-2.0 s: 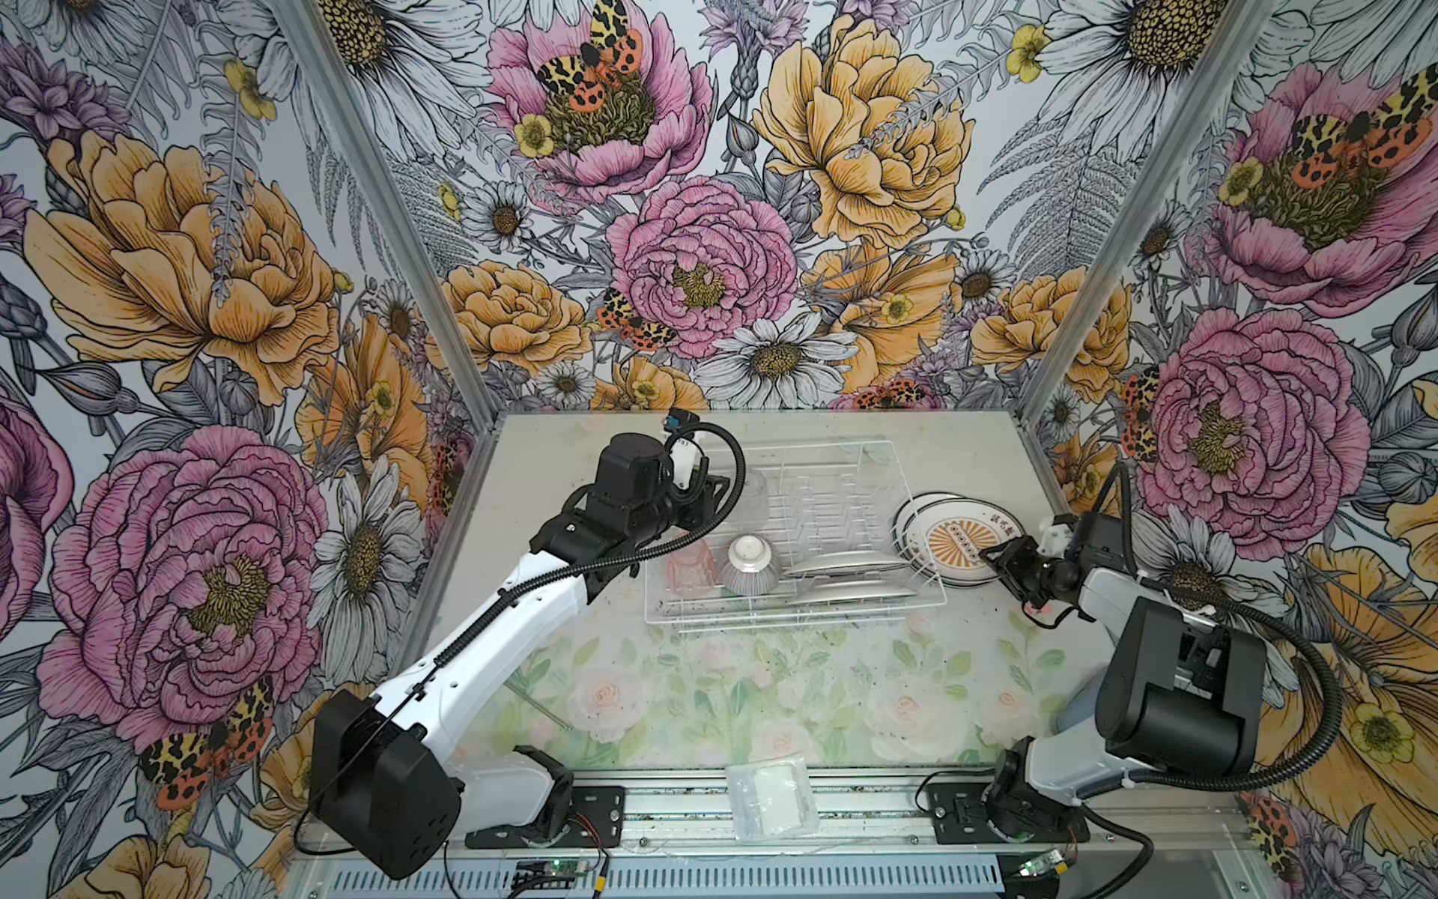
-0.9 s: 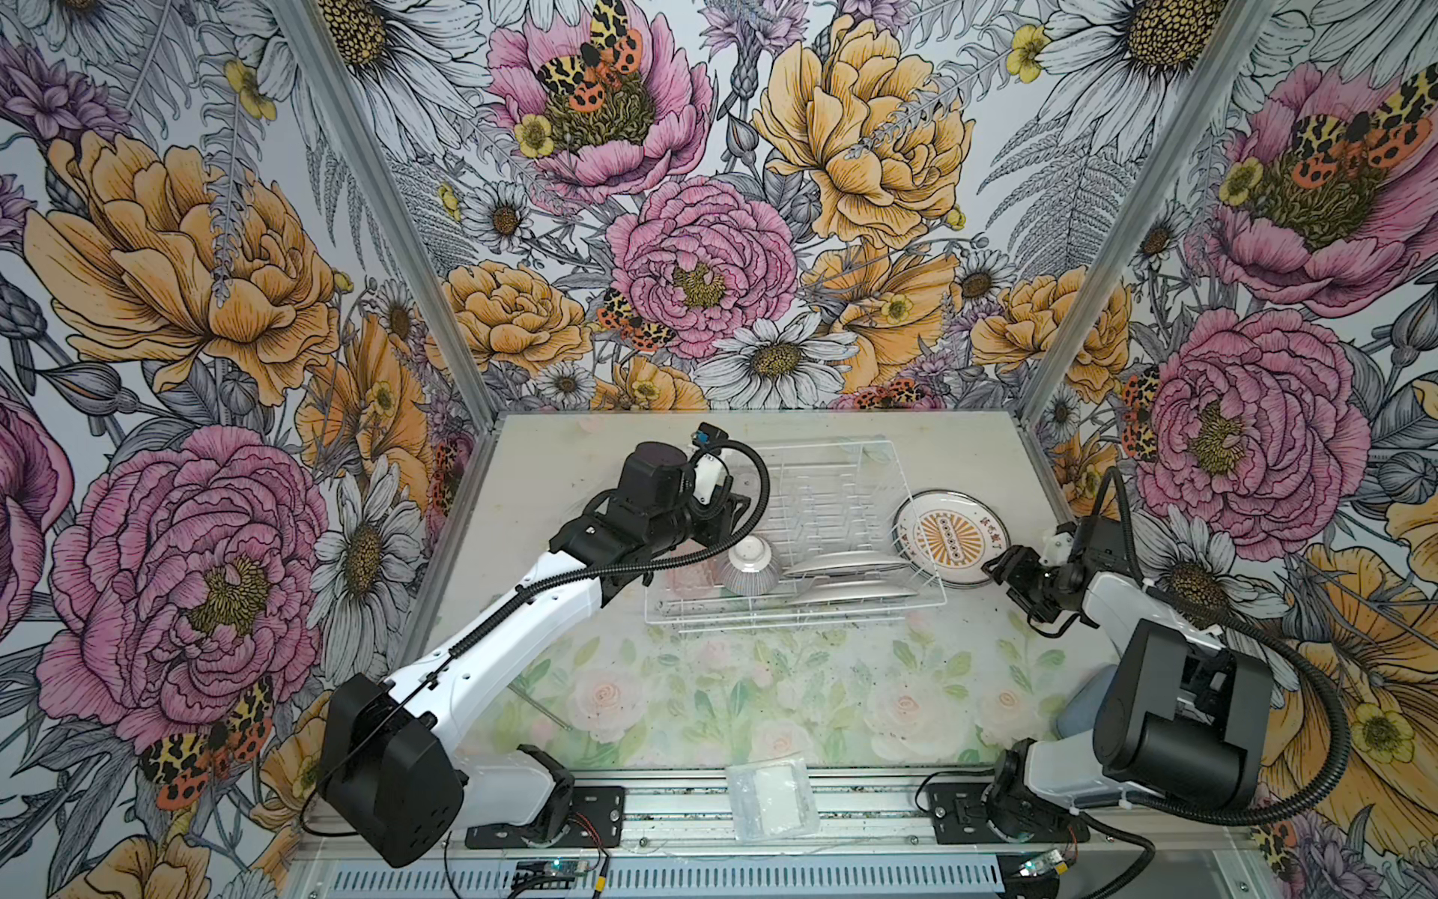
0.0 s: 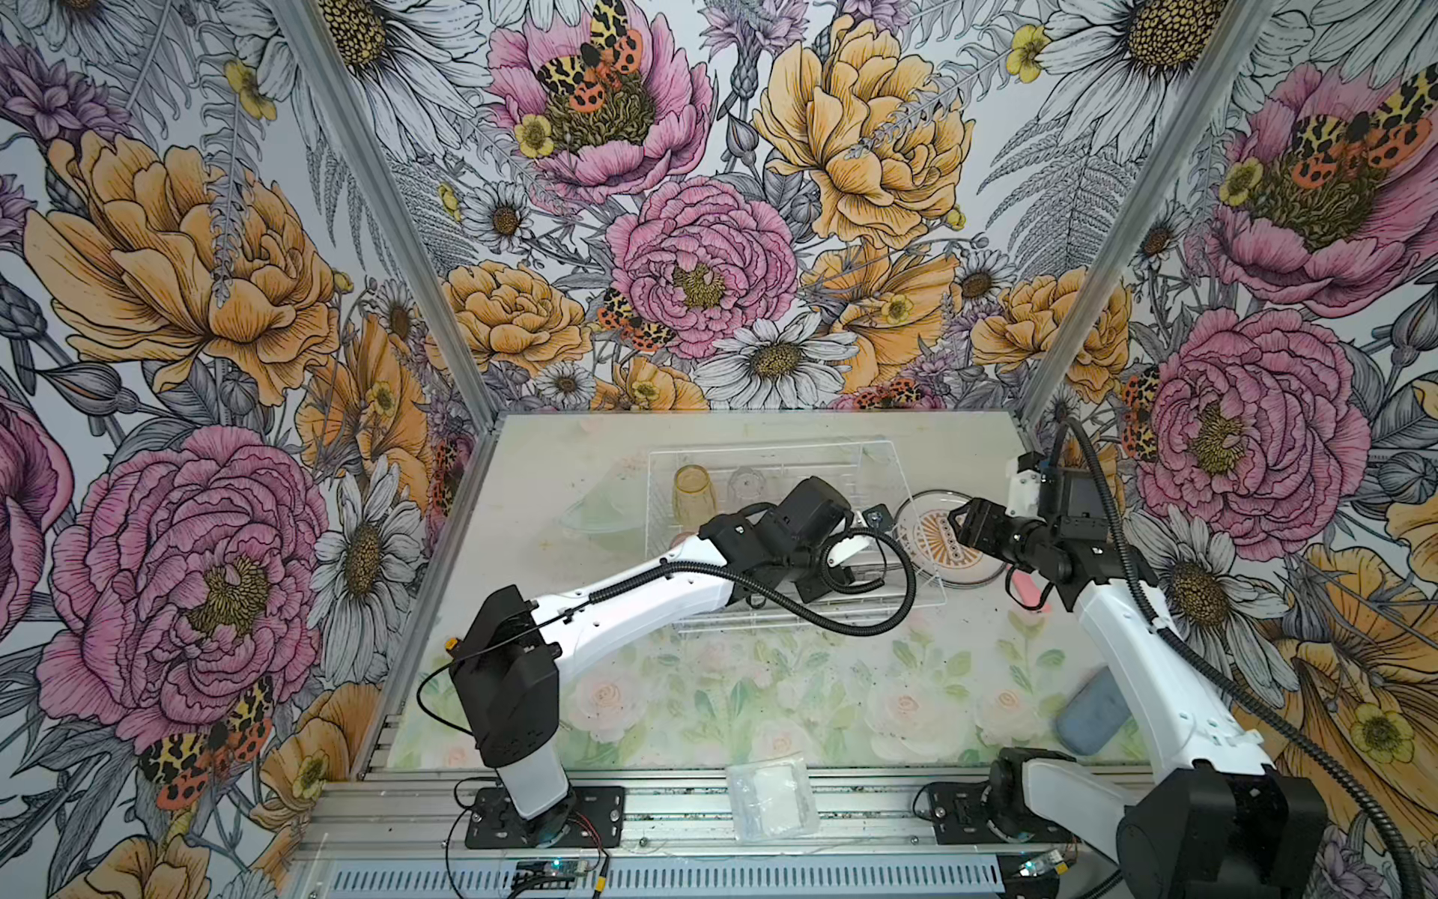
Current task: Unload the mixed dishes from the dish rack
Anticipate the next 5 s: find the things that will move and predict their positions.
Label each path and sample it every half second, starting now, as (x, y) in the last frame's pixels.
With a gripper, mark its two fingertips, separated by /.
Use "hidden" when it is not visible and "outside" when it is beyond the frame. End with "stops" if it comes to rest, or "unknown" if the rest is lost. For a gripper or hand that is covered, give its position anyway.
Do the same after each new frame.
white plate with red characters: (845, 564) (845, 564) (845, 562) (845, 560) (842, 547) (836, 502) (838, 464) (854, 455) (865, 453) (881, 448) (954, 455)
robot's left gripper: (831, 541)/(847, 574) (841, 546)/(851, 575) (839, 542)/(842, 552) (836, 534)/(837, 538) (834, 532)/(835, 536) (814, 479)/(817, 482) (781, 441)/(784, 443) (810, 446)/(812, 447) (824, 449)/(826, 450) (823, 449)/(831, 452) (785, 482)/(803, 493)
robot's right gripper: (952, 516)/(985, 529) (952, 516)/(986, 529) (952, 518)/(985, 531) (951, 518)/(985, 531) (951, 518)/(984, 531) (945, 516)/(978, 528) (910, 492)/(935, 496) (890, 471)/(904, 473) (891, 466)/(895, 467) (893, 466)/(895, 466) (983, 460)/(985, 462)

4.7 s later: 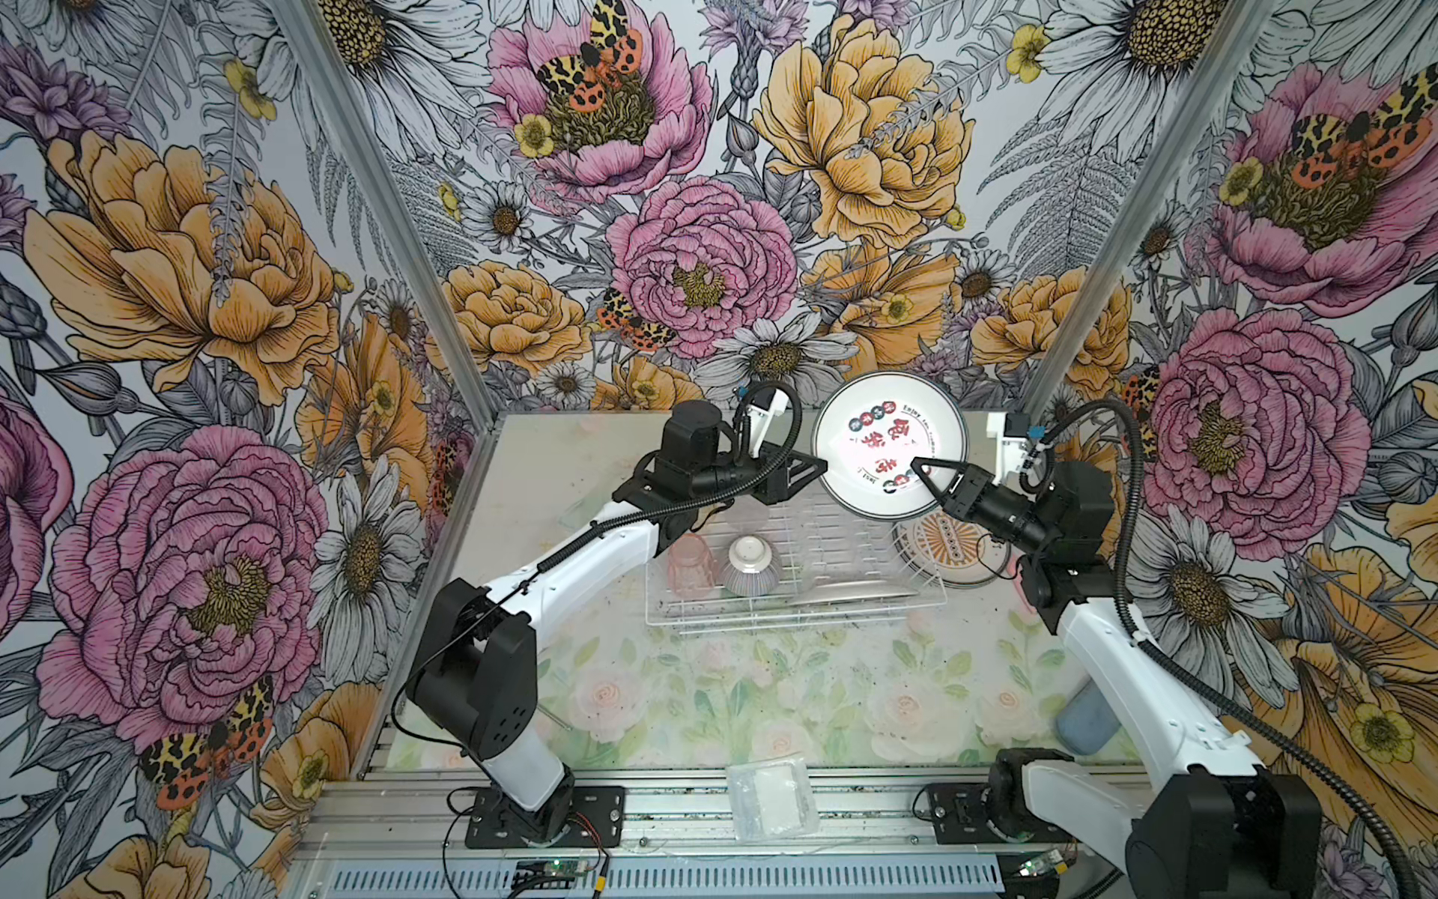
white plate with red characters: (890, 445) (996, 462) (998, 512) (981, 529) (971, 535) (966, 539) stops
robot's left gripper: (814, 461)/(826, 466) (780, 498)/(804, 516) (785, 523)/(810, 549) (792, 522)/(817, 549) (793, 526)/(818, 553) (793, 526)/(817, 553) (792, 529)/(815, 556) (797, 541)/(820, 569) (838, 562)/(857, 594) (850, 581)/(866, 612) (843, 562)/(855, 583)
robot's right gripper: (915, 461)/(917, 461) (1020, 475)/(1022, 477) (1018, 535)/(1021, 538) (998, 548)/(1001, 551) (986, 548)/(991, 553) (977, 554)/(993, 572) (984, 562)/(1006, 582) (982, 555)/(1011, 577) (986, 553)/(1017, 575) (982, 542)/(1014, 564) (978, 538)/(1009, 559)

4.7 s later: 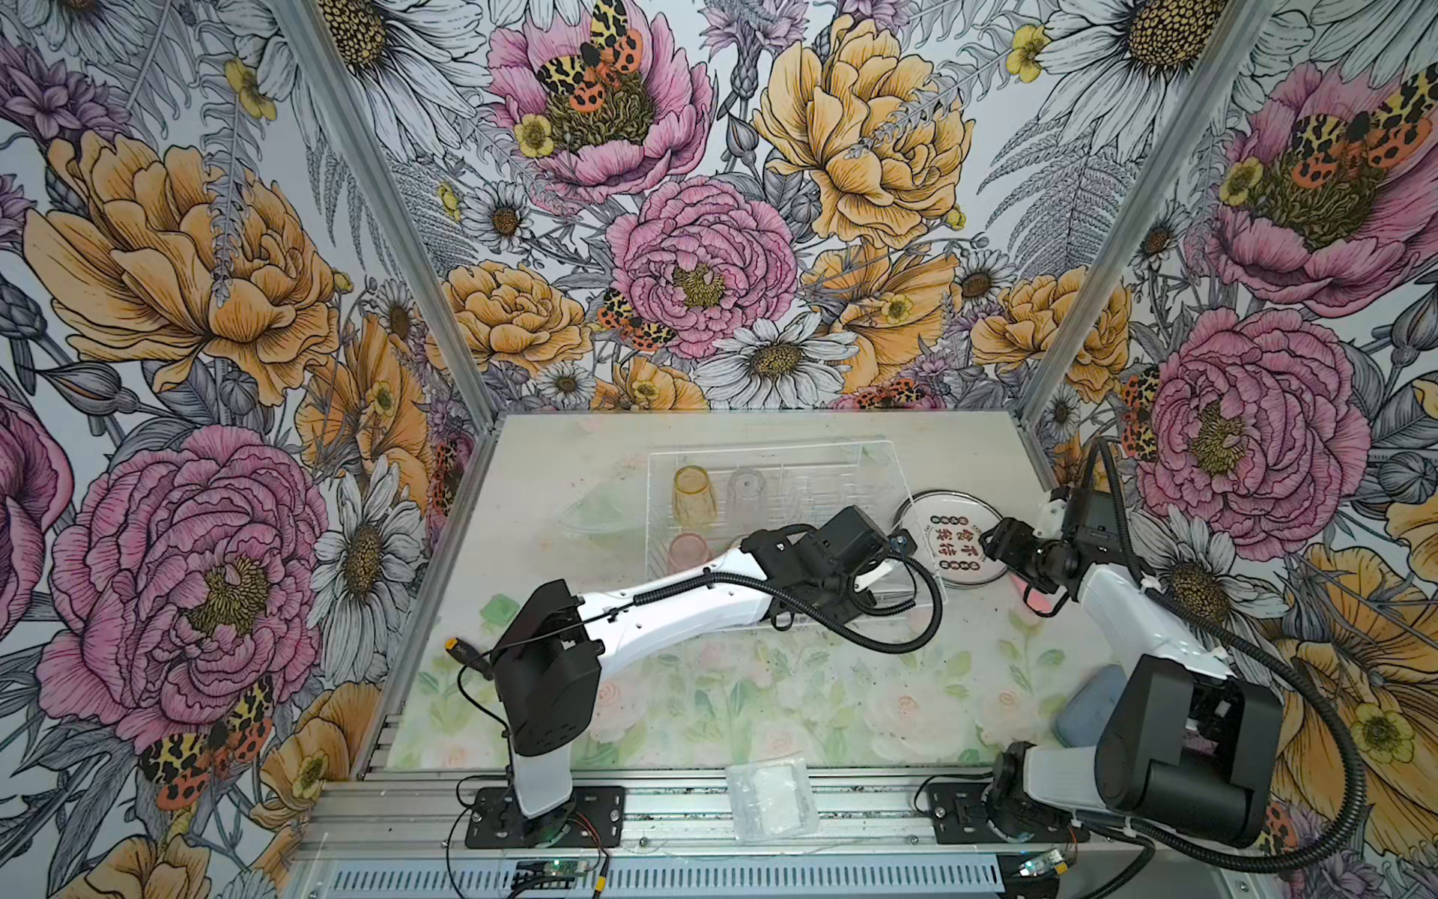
white plate with red characters: (852, 591) (852, 590) (853, 589) (849, 583) (844, 560) (840, 531) (840, 501) (858, 472) (871, 470) (886, 460) (937, 457)
pink translucent cup: (690, 564) (693, 568) (697, 573) (699, 575) hidden hidden (679, 593) stops
yellow translucent cup: (694, 494) (692, 500) (689, 505) (679, 511) (666, 516) hidden hidden hidden hidden hidden hidden
clear cup: (748, 494) (746, 497) (743, 500) (734, 504) (723, 509) hidden hidden hidden (723, 510) stops
robot's left gripper: (847, 573)/(863, 602) (838, 560)/(845, 574) (837, 557)/(839, 561) (824, 565)/(826, 568) (808, 542)/(811, 546) (809, 541)/(812, 545) (793, 492)/(797, 494) (811, 478)/(814, 479) (829, 478)/(830, 478) (828, 474)/(838, 478) (762, 484)/(780, 491)
robot's right gripper: (981, 539)/(1012, 559) (976, 538)/(1007, 558) (974, 536)/(1005, 555) (973, 531)/(1004, 550) (970, 523)/(1000, 541) (968, 517)/(998, 534) (943, 512)/(968, 522) (908, 510)/(924, 510) (903, 490)/(907, 490) (907, 486)/(908, 487) (982, 467)/(985, 469)

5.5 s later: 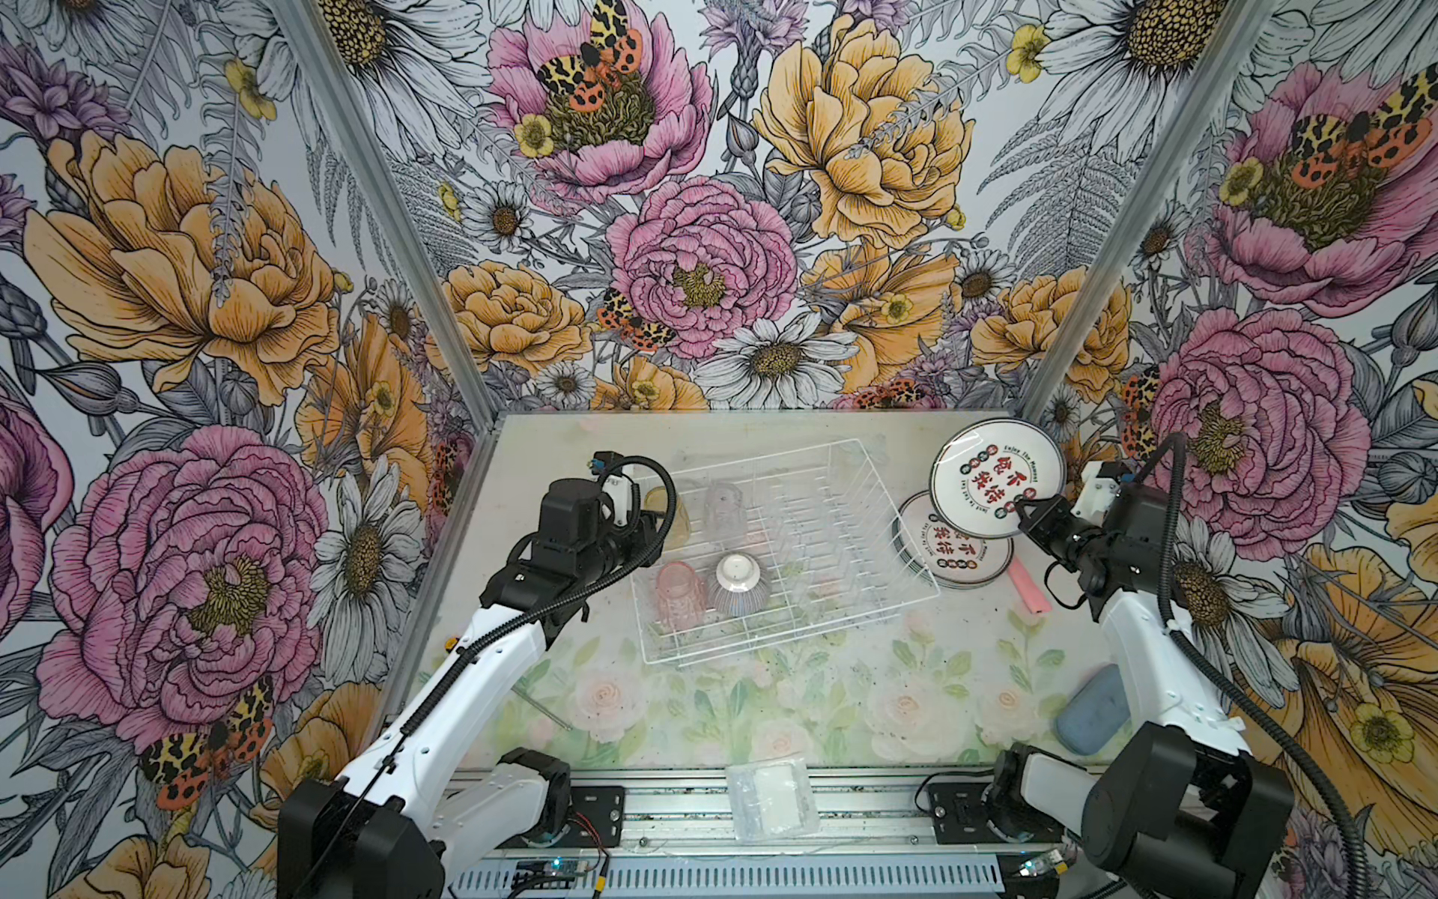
white plate with red characters: (995, 479) (984, 501) (975, 521) (972, 530) (969, 536) (963, 536) stops
robot's left gripper: (644, 518)/(670, 518) (641, 521)/(667, 521) (643, 521)/(669, 521) (643, 523)/(669, 522) (642, 523)/(669, 523) (640, 521)/(666, 521) (635, 524)/(662, 523) (622, 537)/(646, 534) (621, 563)/(635, 561) (627, 566)/(635, 565) (633, 553)/(637, 552)
robot's right gripper: (1019, 503)/(1022, 506) (1011, 528)/(1013, 530) (995, 540)/(997, 543) (990, 549)/(993, 553) (984, 551)/(996, 566) (989, 558)/(1010, 580) (991, 546)/(1024, 575) (978, 516)/(1009, 532) (911, 520)/(933, 525) (899, 524)/(913, 527) (898, 525)/(906, 526)

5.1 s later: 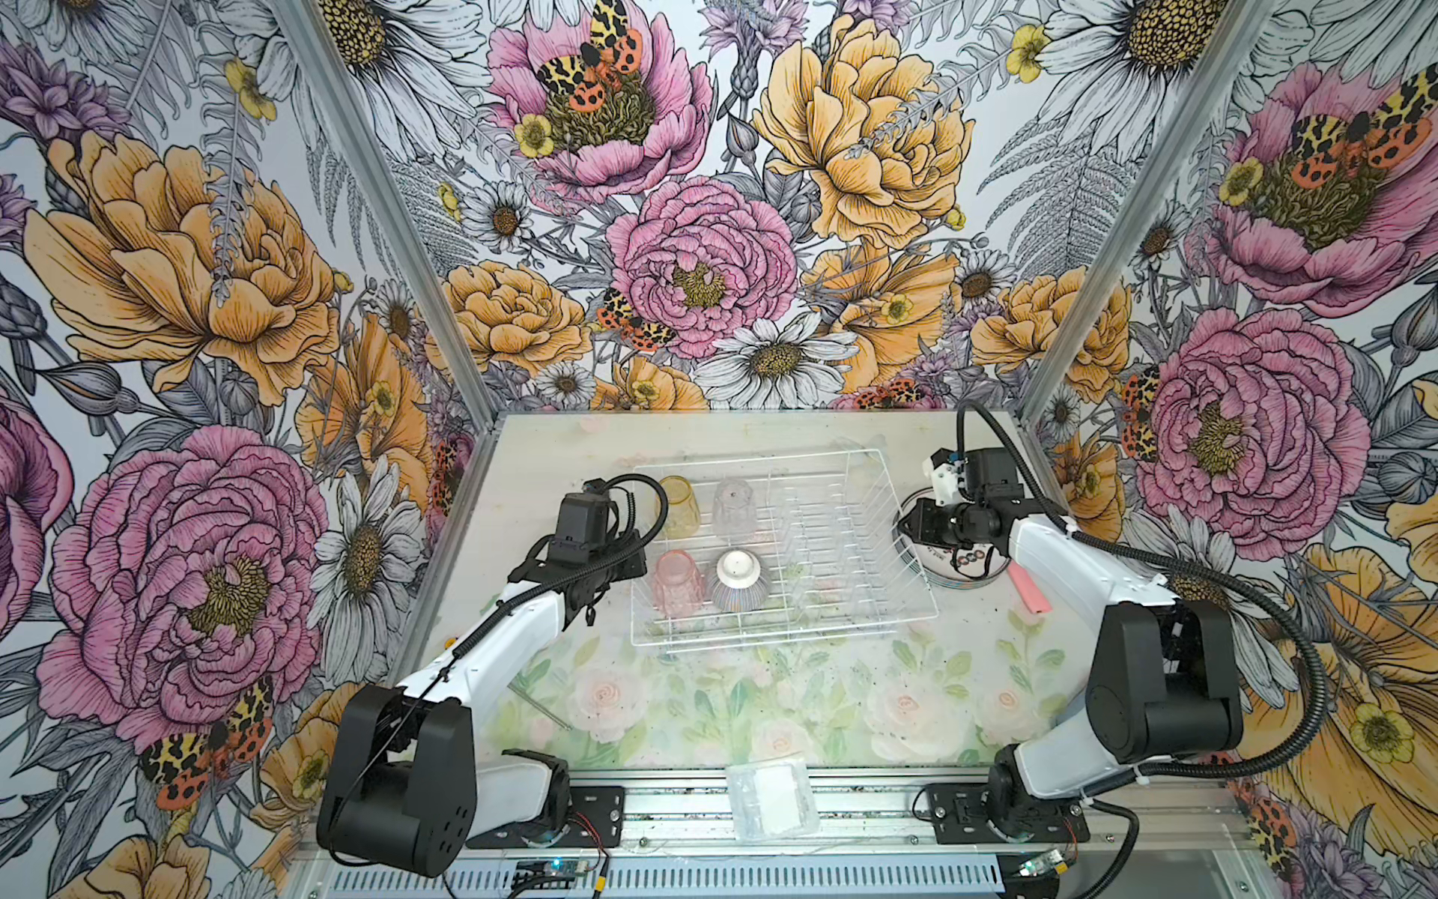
pink translucent cup: (676, 582) (681, 566) (683, 555) (683, 555) (683, 555) (683, 555) (683, 555) (683, 554) (679, 548) (683, 533) (724, 508)
robot's left gripper: (635, 550)/(639, 549) (643, 532)/(646, 532) (647, 523)/(650, 522) (638, 519)/(668, 518) (648, 523)/(694, 530) (649, 532)/(704, 544) (659, 540)/(708, 552) (663, 545)/(704, 556) (664, 545)/(702, 554) (654, 520)/(693, 525) (706, 500)/(735, 504)
robot's right gripper: (898, 525)/(905, 527) (902, 521)/(905, 522) (902, 511)/(905, 511) (890, 504)/(918, 509) (898, 497)/(928, 501) (904, 495)/(934, 499) (905, 496)/(935, 500) (905, 497)/(935, 501) (902, 496)/(932, 500) (867, 509)/(885, 510) (821, 525)/(826, 524)

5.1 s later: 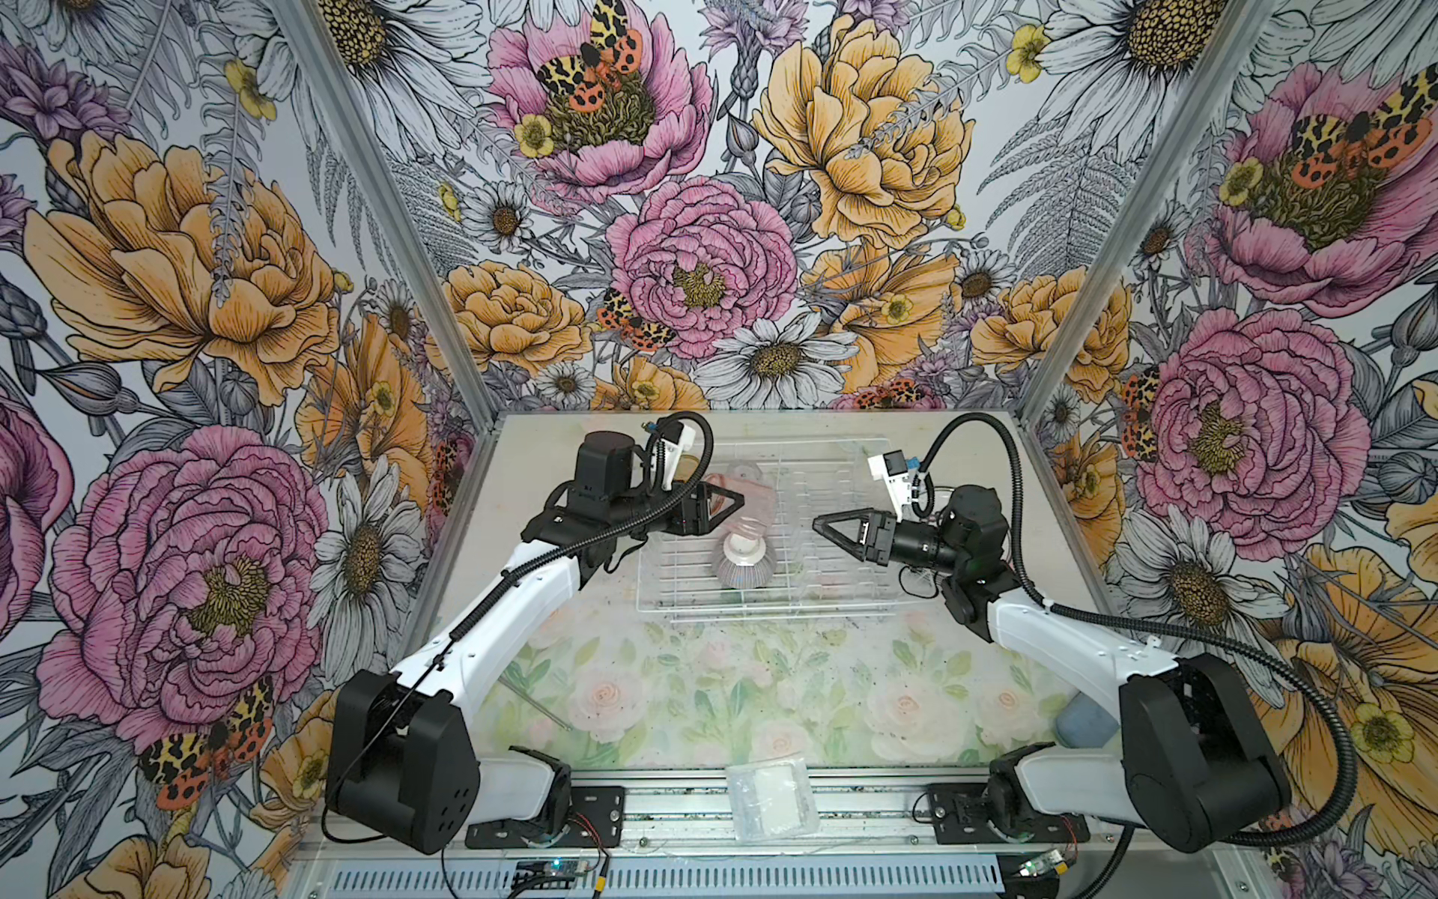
pink translucent cup: (733, 503) (757, 494) (768, 493) (808, 464) (848, 533) hidden hidden hidden hidden (865, 652) (865, 652)
robot's left gripper: (714, 498)/(741, 501) (745, 490)/(766, 493) (763, 494)/(780, 496) (755, 496)/(777, 501) (698, 500)/(731, 502) (656, 496)/(703, 500) (649, 494)/(698, 497) (649, 495)/(700, 499) (651, 499)/(702, 503) (676, 495)/(729, 505) (705, 475)/(758, 490)
robot's right gripper: (814, 523)/(817, 521) (800, 512)/(801, 510) (794, 492)/(793, 491) (801, 494)/(800, 494) (838, 532)/(841, 530) (853, 641)/(855, 638) (851, 664)/(854, 662) (842, 663)/(845, 662) (836, 667)/(845, 663) (826, 650)/(858, 636) (849, 578)/(889, 565)

